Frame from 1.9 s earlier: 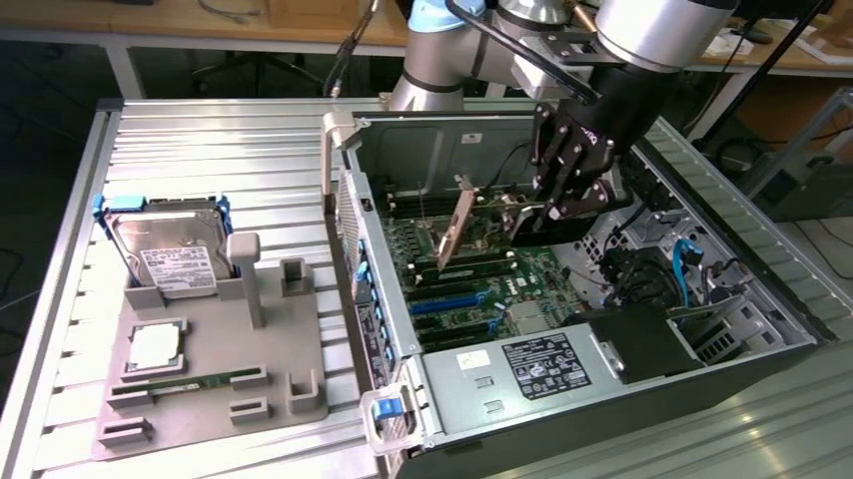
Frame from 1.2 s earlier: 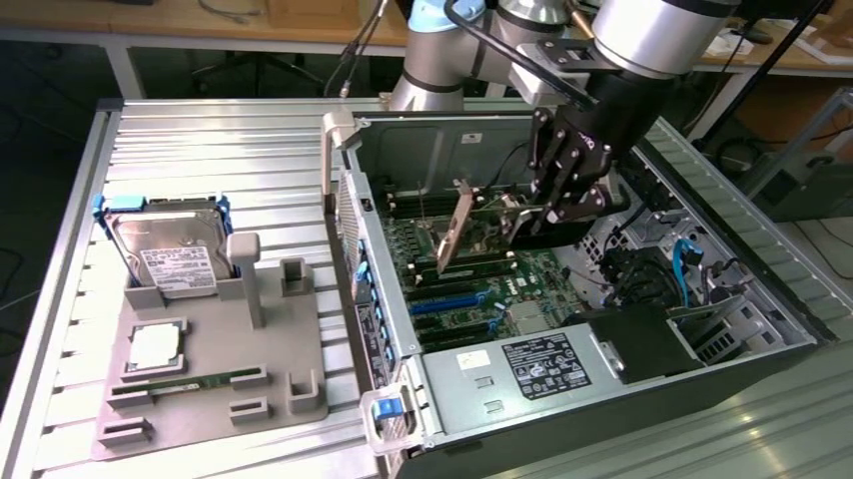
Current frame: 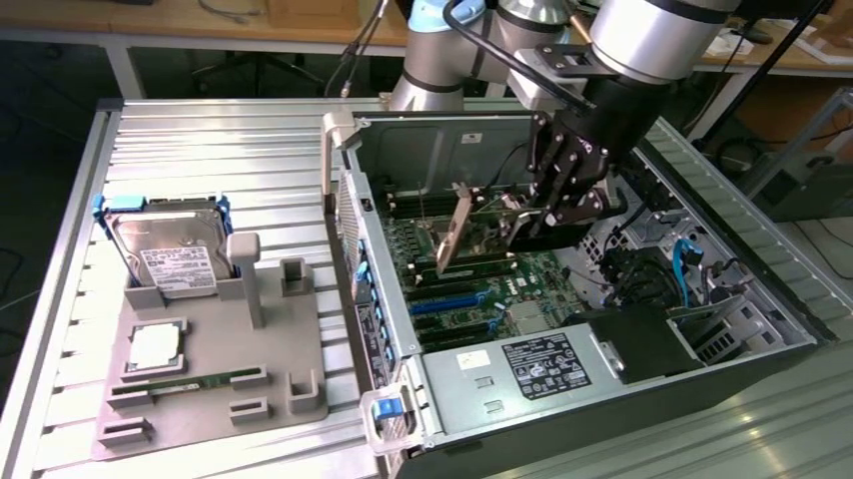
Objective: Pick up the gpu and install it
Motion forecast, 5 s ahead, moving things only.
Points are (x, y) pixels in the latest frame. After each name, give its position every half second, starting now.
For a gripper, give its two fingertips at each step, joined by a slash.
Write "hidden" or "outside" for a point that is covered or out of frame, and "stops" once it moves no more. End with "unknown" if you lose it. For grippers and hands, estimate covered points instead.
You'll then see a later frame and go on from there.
graphics card with metal bracket: (514, 229) (514, 230) (513, 231) (513, 232) (512, 232) (511, 233) (498, 239) (487, 246) (482, 253) (478, 257) (474, 261)
gripper: (532, 217)/(539, 230) (532, 218)/(539, 231) (531, 219)/(538, 231) (531, 220)/(538, 232) (531, 220)/(538, 232) (529, 221)/(536, 234) (517, 227)/(524, 240) (505, 235)/(511, 247) (502, 241)/(508, 253) (498, 246)/(504, 259) (492, 251)/(497, 263)

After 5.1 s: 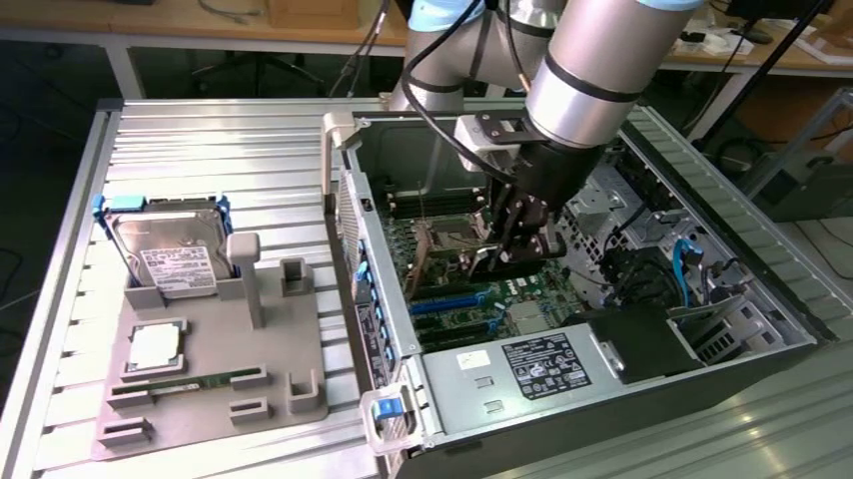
graphics card with metal bracket: (473, 262) (468, 266) (464, 271) (459, 275) (454, 279) stops
gripper: (490, 252)/(496, 264) (480, 253)/(485, 265) (474, 258)/(478, 270) (467, 264)/(471, 276) (461, 268)/(466, 280) (461, 268)/(465, 280) (460, 270)/(465, 282) stops

